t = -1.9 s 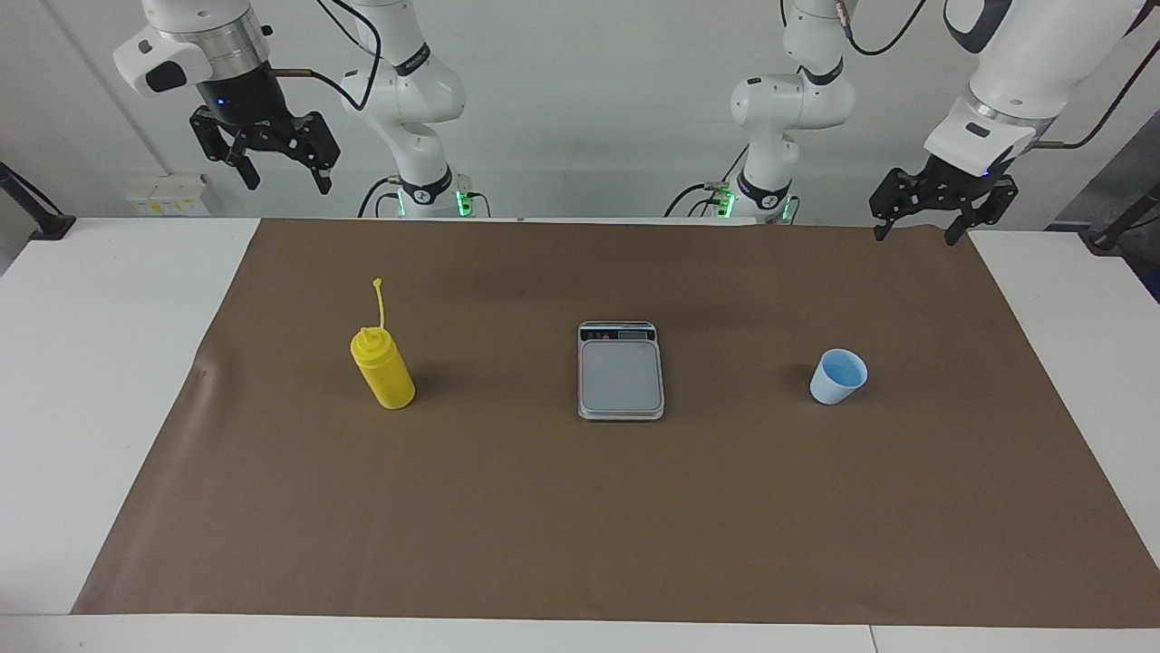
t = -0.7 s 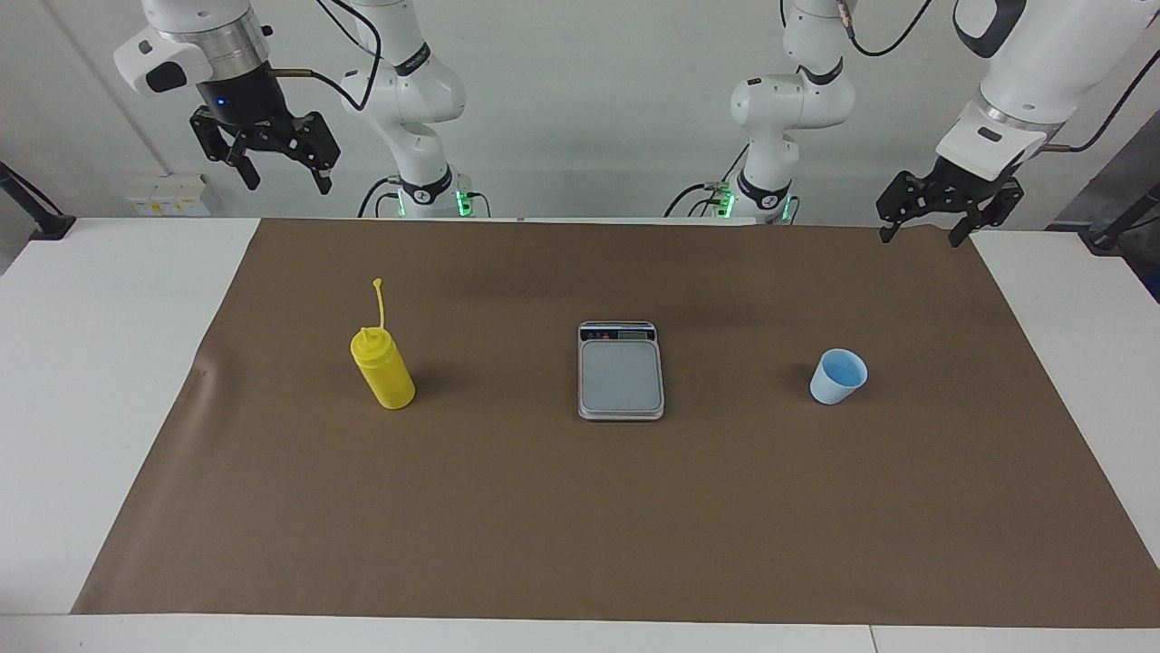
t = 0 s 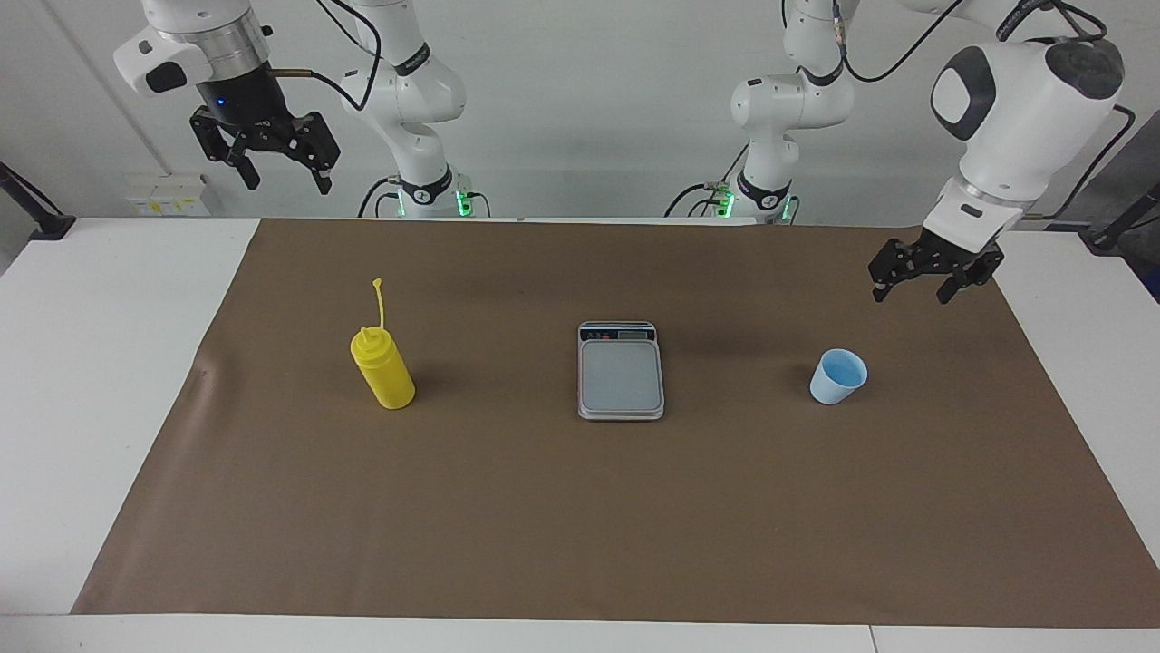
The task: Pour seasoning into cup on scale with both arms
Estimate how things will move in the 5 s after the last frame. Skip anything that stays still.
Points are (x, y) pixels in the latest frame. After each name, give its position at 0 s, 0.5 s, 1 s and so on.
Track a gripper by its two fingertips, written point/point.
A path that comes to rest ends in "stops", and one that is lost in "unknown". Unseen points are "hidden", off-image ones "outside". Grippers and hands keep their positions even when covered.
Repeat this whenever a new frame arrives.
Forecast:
blue cup: (837, 375) (837, 375) (837, 375) (837, 375) (839, 379) (779, 374) (734, 367) (665, 361) (622, 359) stops
robot's left gripper: (868, 330)/(924, 327) (863, 357)/(912, 350) (846, 374)/(888, 363) (844, 381)/(868, 373) (856, 379)/(858, 379) (809, 376)/(810, 376) (694, 352)/(696, 352) (649, 357)/(650, 357) (639, 360)/(640, 360) (631, 363)/(653, 361) (696, 349)/(750, 345)

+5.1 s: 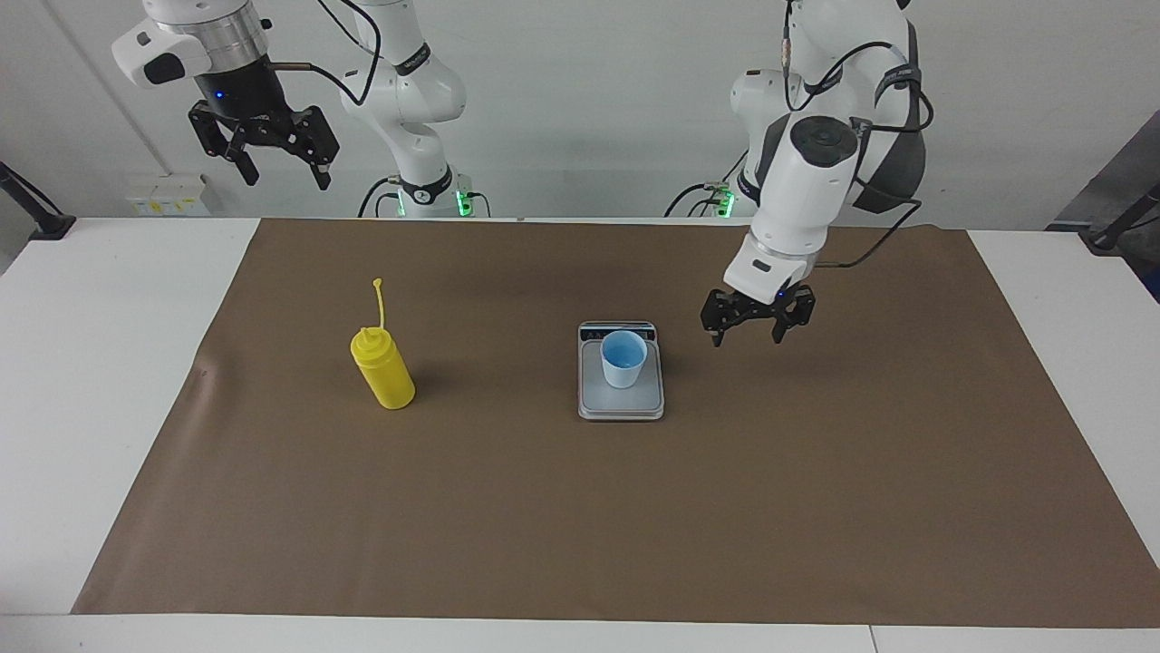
yellow squeeze bottle: (382, 366) (382, 366) (382, 366) (382, 366) (382, 366) (382, 366) (382, 366) (384, 365) (387, 361) (409, 361) (484, 369)
robot's left gripper: (717, 343)/(772, 339) (800, 300)/(860, 303) (846, 281)/(906, 283) (888, 266)/(950, 270) (890, 238)/(954, 241) stops
robot's right gripper: (256, 180)/(323, 185) (263, 168)/(328, 172) (249, 170)/(315, 176) (256, 196)/(298, 217) (293, 262)/(305, 297) (310, 312)/(312, 354) (339, 350)/(337, 392) (372, 348)/(371, 391) (393, 339)/(392, 369) (410, 345)/(409, 373) (490, 352)/(489, 379)

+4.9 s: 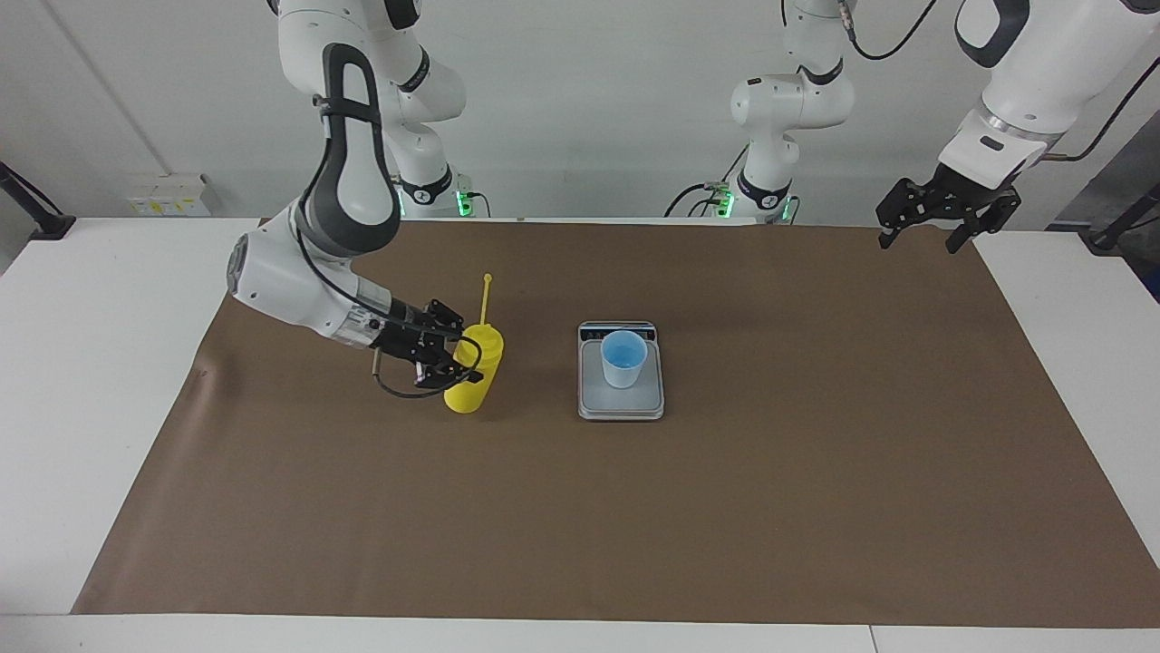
yellow squeeze bottle: (473, 366) (511, 373) (533, 371) (544, 371) (539, 376) (543, 377) (544, 376) (547, 374) (552, 372) (550, 373) (537, 368)
robot's right gripper: (475, 349)/(474, 376) (530, 360)/(529, 386) (549, 353)/(552, 377) (550, 356)/(559, 378) (545, 370)/(559, 392) (548, 367)/(563, 389) (550, 361)/(569, 382) (551, 362)/(569, 383) (561, 359)/(579, 379) (557, 360)/(575, 380) (553, 358)/(567, 380)

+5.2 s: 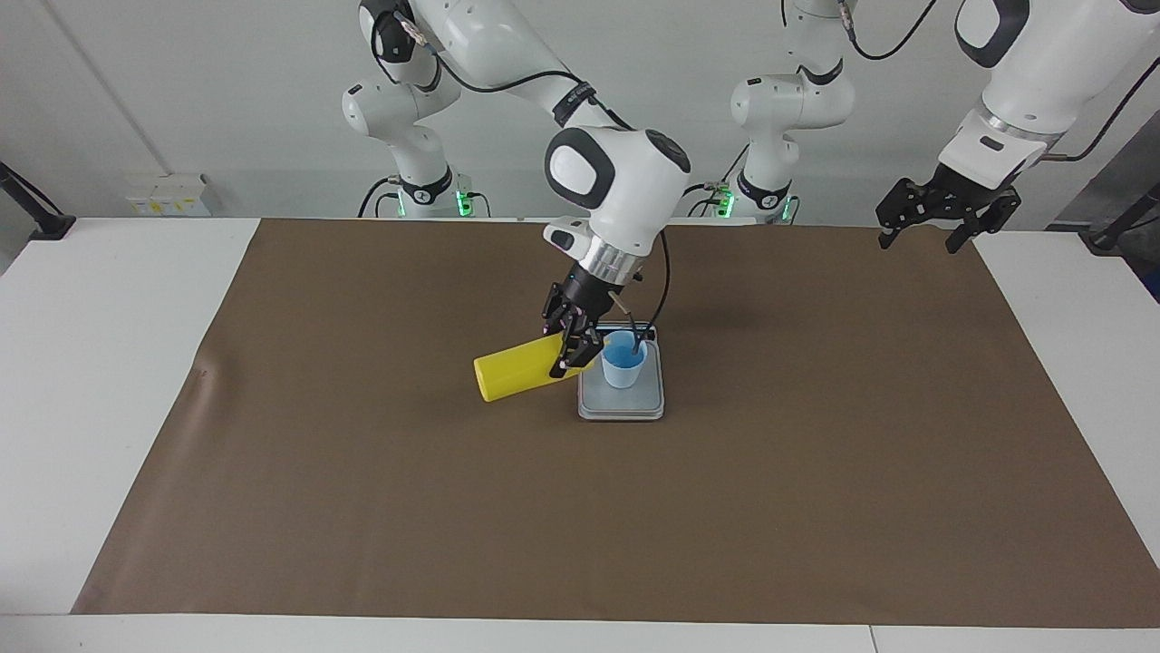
yellow squeeze bottle: (531, 365) (495, 359) (464, 360) (448, 363) (404, 368) (406, 370) (397, 372) stops
robot's right gripper: (544, 353)/(555, 375) (511, 345)/(510, 370) (480, 345)/(473, 374) (446, 350)/(438, 380) (411, 352)/(402, 380) (410, 356)/(403, 382) (401, 338)/(392, 379) (365, 333)/(356, 378) (335, 312)/(338, 351) (356, 276)/(379, 308) (342, 282)/(390, 293)

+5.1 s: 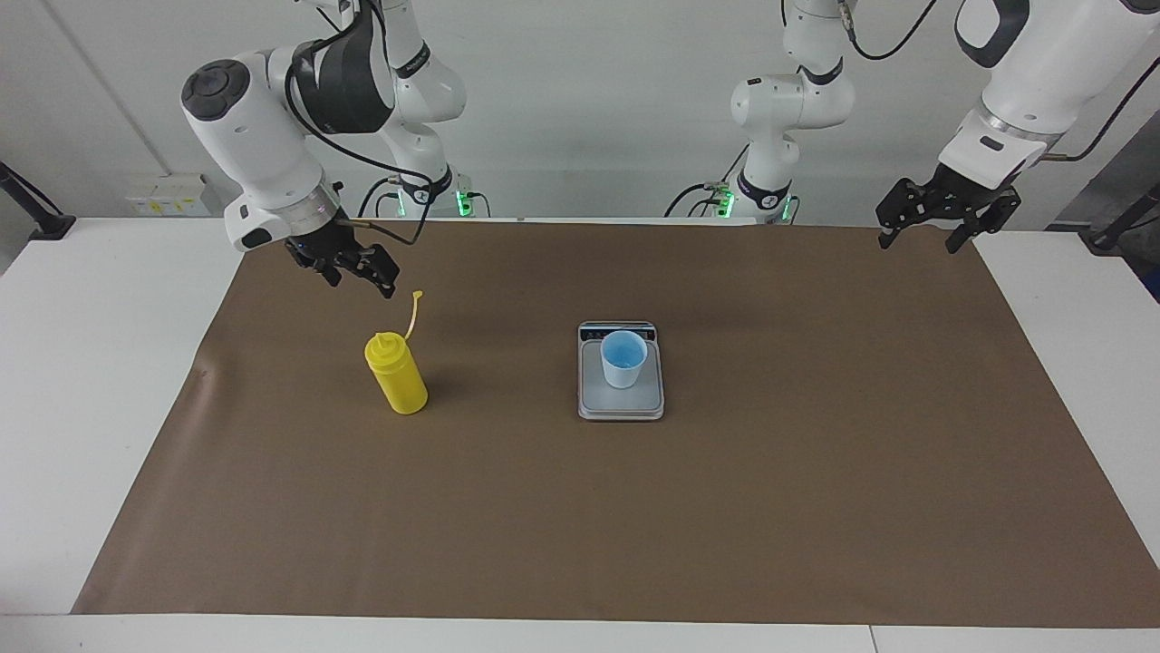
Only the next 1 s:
robot's right gripper: (336, 281)/(387, 291) (322, 250)/(383, 259) (327, 239)/(389, 247)

